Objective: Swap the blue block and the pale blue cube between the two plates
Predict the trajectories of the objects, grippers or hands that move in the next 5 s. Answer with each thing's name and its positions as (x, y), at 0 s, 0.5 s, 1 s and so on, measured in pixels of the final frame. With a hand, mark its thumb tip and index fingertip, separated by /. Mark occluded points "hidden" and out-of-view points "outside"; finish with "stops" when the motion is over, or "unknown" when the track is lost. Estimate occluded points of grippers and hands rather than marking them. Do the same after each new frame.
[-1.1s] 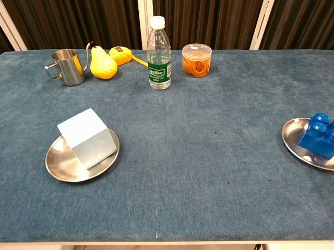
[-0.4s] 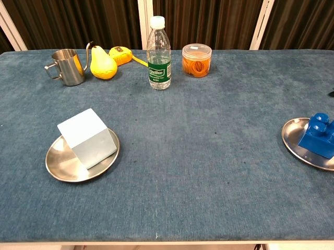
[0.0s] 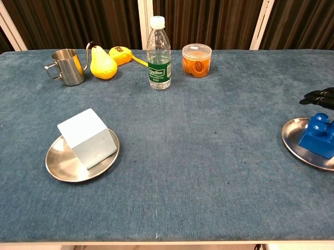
blue toy block: (320, 136) (324, 134) (278, 95) (195, 113) (185, 119) stops
pale blue cube: (87, 139) (87, 139) (87, 139) (87, 139) (87, 139) (87, 139) (87, 139) (88, 137) (146, 125) (204, 185) (203, 176)
left robot hand: outside outside outside outside outside (15, 181)/(49, 96) (89, 166)/(109, 98) (101, 148)/(104, 117) (158, 138)/(163, 101) (217, 204)/(226, 160) (219, 186)/(241, 104)
right robot hand: (333, 152)/(300, 103) (333, 148)/(318, 118) (288, 113)/(269, 76) (214, 126)/(191, 87) (234, 124)/(195, 66) outside outside outside outside outside outside

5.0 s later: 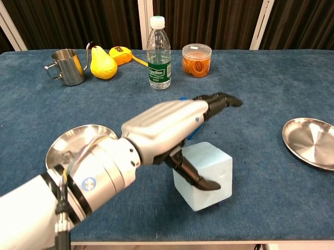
blue toy block: (185, 119) (185, 119) (185, 119) (183, 110) (127, 93) (95, 126) (88, 143) stops
pale blue cube: (203, 176) (204, 189) (204, 189) (204, 189) (204, 189) (204, 189) (204, 189) (204, 189) (205, 186) (258, 145) (314, 119)
left robot hand: (219, 186)/(241, 104) (207, 123)/(216, 49) (194, 138)/(204, 81) (193, 129)/(194, 91) (135, 115)/(138, 73) (95, 145)/(108, 107) (66, 145)/(87, 86) (0, 99)/(15, 41) outside outside outside
right robot hand: outside outside outside outside outside outside outside (290, 202)/(222, 121) (216, 210)/(162, 153) (261, 165)/(231, 127) (319, 135)/(292, 94)

